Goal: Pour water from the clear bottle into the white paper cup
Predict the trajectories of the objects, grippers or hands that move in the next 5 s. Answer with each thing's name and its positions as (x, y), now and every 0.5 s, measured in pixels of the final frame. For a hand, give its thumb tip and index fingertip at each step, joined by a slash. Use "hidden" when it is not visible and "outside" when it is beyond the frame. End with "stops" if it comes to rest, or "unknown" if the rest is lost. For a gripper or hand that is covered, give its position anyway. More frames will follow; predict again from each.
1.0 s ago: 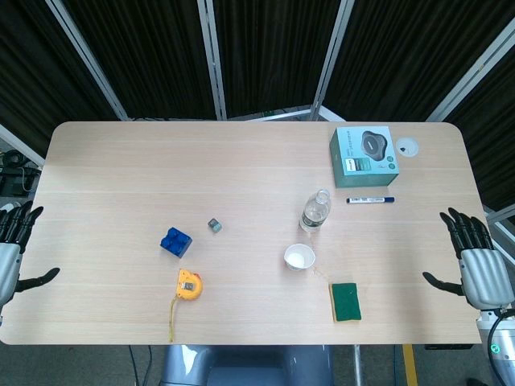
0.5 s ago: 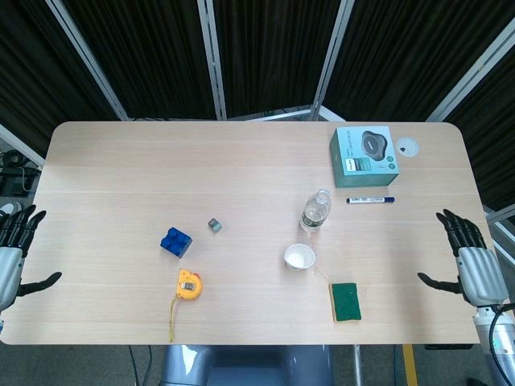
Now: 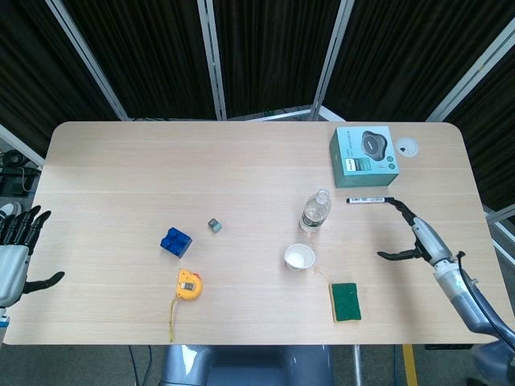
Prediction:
clear plastic water bottle: (315, 211) (315, 211) (315, 211) (316, 211) (315, 208) (324, 203) (357, 213) (358, 230) stops
left robot hand: (64, 273)/(51, 211) (68, 273)/(57, 212) (71, 275)/(62, 215) stops
right robot hand: (377, 253)/(385, 200) (335, 239)/(341, 190) (315, 229)/(323, 182) (302, 224)/(309, 187) (299, 213)/(303, 190) (307, 207)/(309, 191) (339, 221)/(340, 198) (350, 242)/(341, 217) (348, 250)/(336, 223) (345, 249)/(331, 220) (345, 249)/(331, 218)

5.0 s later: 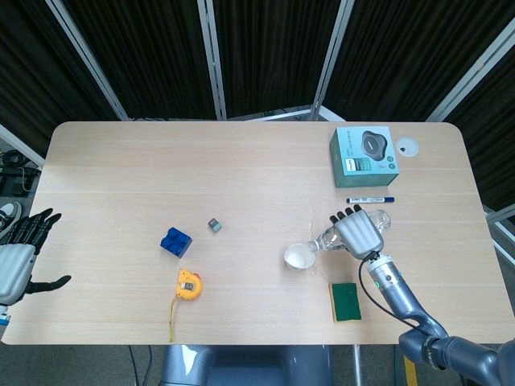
clear plastic water bottle: (354, 231) (355, 229) (355, 228) (353, 229) (342, 224) (337, 211) (333, 207) (335, 208) (339, 213) (339, 218) (339, 218)
right robot hand: (345, 249)/(331, 218) (347, 246)/(332, 216) (347, 246)/(333, 216) (346, 246)/(333, 216) (334, 238)/(332, 210) (319, 216)/(329, 193) (316, 206)/(322, 194) (318, 208)/(323, 190) (321, 215)/(329, 188) (325, 227)/(341, 181) (352, 243)/(361, 192)

